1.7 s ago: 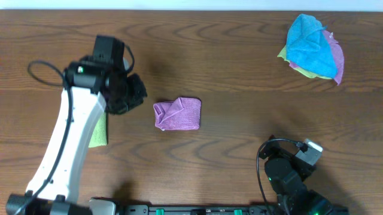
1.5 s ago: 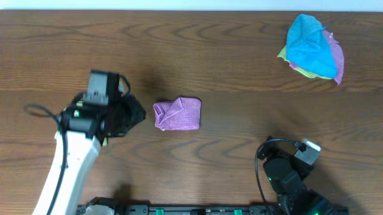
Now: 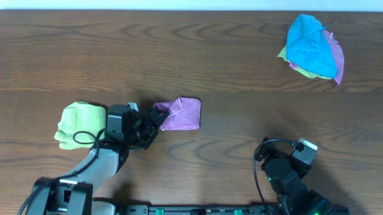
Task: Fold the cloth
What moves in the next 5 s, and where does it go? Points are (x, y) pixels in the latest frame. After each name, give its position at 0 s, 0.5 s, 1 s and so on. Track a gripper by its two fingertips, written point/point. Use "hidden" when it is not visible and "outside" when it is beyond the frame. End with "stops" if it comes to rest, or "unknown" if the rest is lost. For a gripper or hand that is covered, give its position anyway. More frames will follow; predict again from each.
folded purple cloth: (178, 114) (179, 112) (181, 109) (182, 107) (168, 103) (145, 106) (122, 108) (100, 110) (95, 107) (91, 105) (86, 107)
robot's left gripper: (157, 131)/(168, 112) (163, 126)/(170, 116) (164, 122)/(165, 120) (169, 110)/(170, 110) (157, 105)/(157, 104) (135, 108)/(135, 108) (108, 109)/(109, 109) (91, 110)/(91, 110) (88, 107)/(89, 107) (78, 108)/(79, 107) (73, 111)/(74, 110)

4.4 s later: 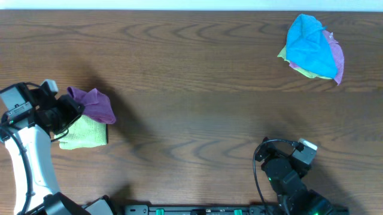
folded purple cloth: (93, 105) (86, 106) (85, 114) stops
robot's left gripper: (82, 107)/(82, 106) (74, 110)/(74, 109) (67, 120)/(77, 109) (64, 129)/(83, 109) (60, 131)/(80, 111) (94, 121)/(113, 107) (103, 136)/(125, 121) (103, 139)/(128, 129) (107, 133)/(135, 134) (109, 139)/(138, 143) (107, 137)/(136, 141)

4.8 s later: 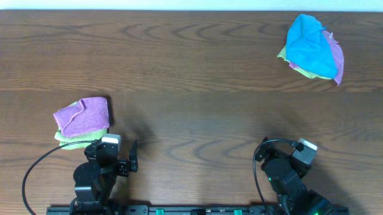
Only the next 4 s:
robot's right gripper: (266, 139)/(291, 153) (266, 139)/(291, 153) (266, 139)/(292, 153) (282, 138)/(311, 150) (273, 145)/(304, 148) stops

